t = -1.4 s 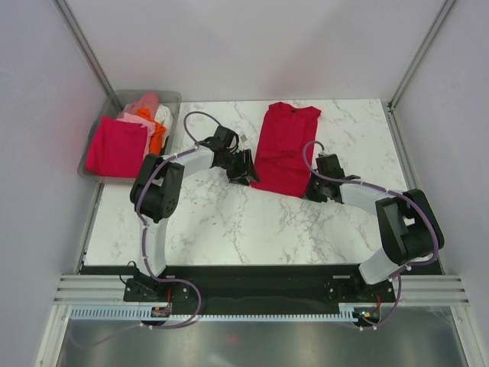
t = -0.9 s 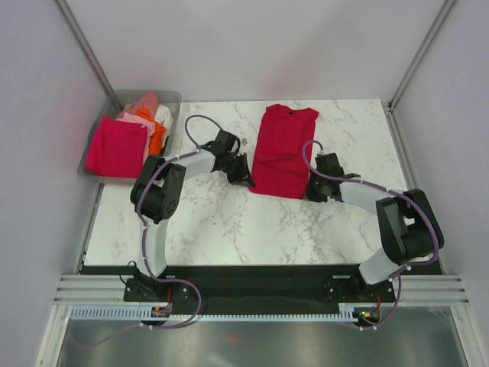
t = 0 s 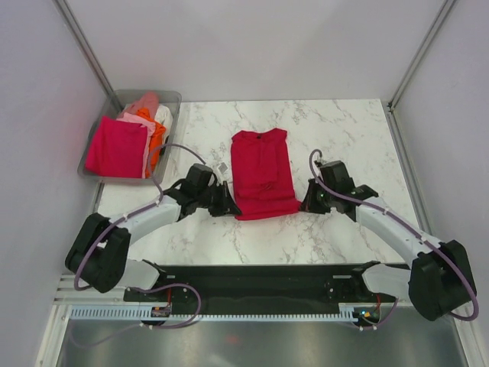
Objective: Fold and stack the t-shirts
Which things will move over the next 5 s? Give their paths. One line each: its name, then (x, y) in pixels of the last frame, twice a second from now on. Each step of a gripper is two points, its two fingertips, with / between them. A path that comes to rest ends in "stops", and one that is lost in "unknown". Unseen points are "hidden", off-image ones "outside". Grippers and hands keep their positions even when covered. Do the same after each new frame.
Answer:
red t-shirt: (263, 176) (261, 193) (261, 195) (261, 183) (261, 175) (262, 167) stops
robot's left gripper: (240, 212)/(240, 212) (235, 233)/(235, 233) (234, 239)/(234, 239) (239, 210)/(239, 210) (239, 183)/(239, 183) (232, 156)/(242, 146) (219, 160)/(233, 148) (225, 163)/(239, 156) (235, 153)/(240, 150) (230, 153)/(233, 150) (221, 140)/(233, 134)
robot's right gripper: (300, 209)/(300, 209) (301, 232)/(301, 232) (299, 234)/(299, 234) (301, 199)/(301, 199) (299, 170)/(299, 170) (280, 136)/(296, 140) (280, 144)/(300, 148) (283, 149)/(298, 152) (285, 149)/(289, 149) (282, 155)/(290, 157) (281, 158)/(292, 160)

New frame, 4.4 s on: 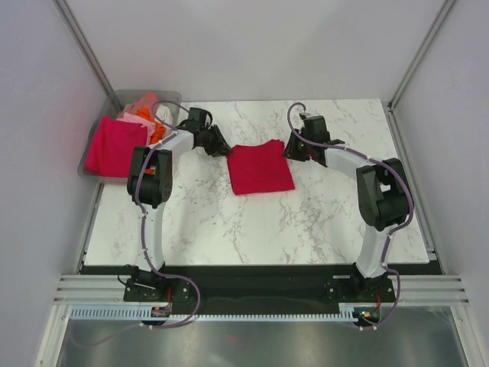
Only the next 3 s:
red t-shirt: (261, 168) (261, 168) (261, 168) (314, 164) (347, 162) stops
robot's left gripper: (229, 154)/(233, 152) (223, 145)/(234, 139) (216, 154)/(229, 148) (223, 167)/(236, 164) (219, 180)/(233, 177) (202, 195)/(224, 193) (188, 202)/(210, 200)
robot's right gripper: (283, 155)/(288, 156) (281, 156)/(293, 158) (285, 165)/(288, 165) (345, 161)/(346, 161) (348, 133)/(373, 137) (302, 165)/(328, 165) (295, 194)/(319, 194)

